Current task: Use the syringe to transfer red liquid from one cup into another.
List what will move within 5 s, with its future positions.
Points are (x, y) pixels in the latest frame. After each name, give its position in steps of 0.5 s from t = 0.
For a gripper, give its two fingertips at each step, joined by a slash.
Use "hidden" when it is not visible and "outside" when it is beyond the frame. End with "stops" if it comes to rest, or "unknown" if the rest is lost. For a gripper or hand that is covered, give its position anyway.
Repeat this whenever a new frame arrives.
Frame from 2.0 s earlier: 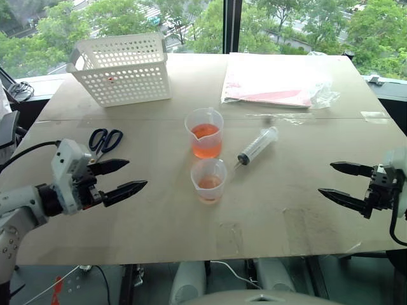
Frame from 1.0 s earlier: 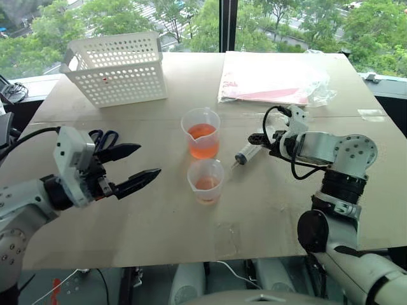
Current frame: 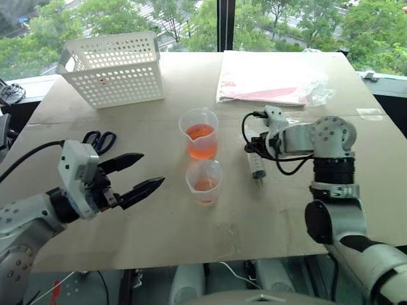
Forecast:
clear plastic syringe: (255, 157) (218, 61) (195, 65) (188, 102) (187, 109) (189, 105) (188, 105) (188, 105) (192, 101) (197, 96) (193, 115)
left gripper: (165, 178)/(144, 154) (149, 147)/(123, 128) (139, 91)/(106, 74) (166, 80)/(142, 55) (184, 78)/(171, 58) (189, 72)/(186, 68) (188, 71)/(186, 66) (187, 67)/(184, 64) (176, 82)/(169, 73) (162, 101)/(149, 85) (162, 116)/(148, 95)
right gripper: (244, 149)/(251, 140) (204, 62)/(218, 52) (182, 66)/(200, 56) (179, 105)/(194, 92) (178, 112)/(193, 99) (179, 107)/(195, 96) (178, 109)/(193, 97) (179, 111)/(193, 100) (182, 110)/(197, 96) (187, 109)/(203, 92) (184, 128)/(198, 110)

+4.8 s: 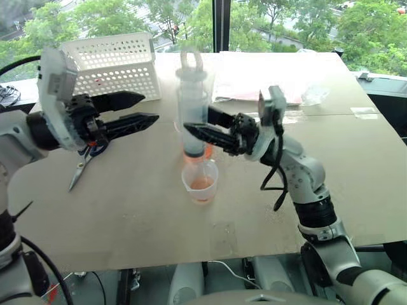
clear plastic syringe: (193, 111) (193, 121) (193, 131) (193, 138) (193, 137) (192, 136) (192, 131) (192, 127) (191, 125) (191, 123) (187, 123)
left gripper: (159, 117)/(145, 97) (167, 115)/(153, 94) (174, 113)/(161, 91) (181, 109)/(169, 86) (192, 102)/(186, 90) (196, 107)/(193, 99) (196, 116)/(188, 100) (196, 125)/(183, 101) (203, 122)/(186, 101) (209, 111)/(196, 99) (204, 108)/(196, 98)
right gripper: (183, 125)/(198, 106) (184, 134)/(198, 117) (185, 143)/(198, 127) (186, 149)/(198, 133) (185, 148)/(197, 132) (184, 147)/(196, 130) (184, 141)/(196, 123) (185, 136)/(196, 117) (183, 132)/(196, 114) (183, 138)/(195, 111) (191, 152)/(200, 111)

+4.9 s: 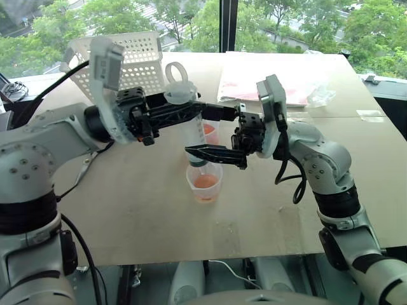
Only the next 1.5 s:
clear plastic syringe: (189, 121) (179, 133) (169, 145) (165, 154)
left gripper: (207, 105)/(200, 95) (192, 116)/(181, 112) (178, 127)/(161, 130) (163, 132)/(144, 141)
right gripper: (185, 149)/(194, 108) (215, 165)/(223, 123) (245, 182)/(251, 138) (270, 194)/(276, 151)

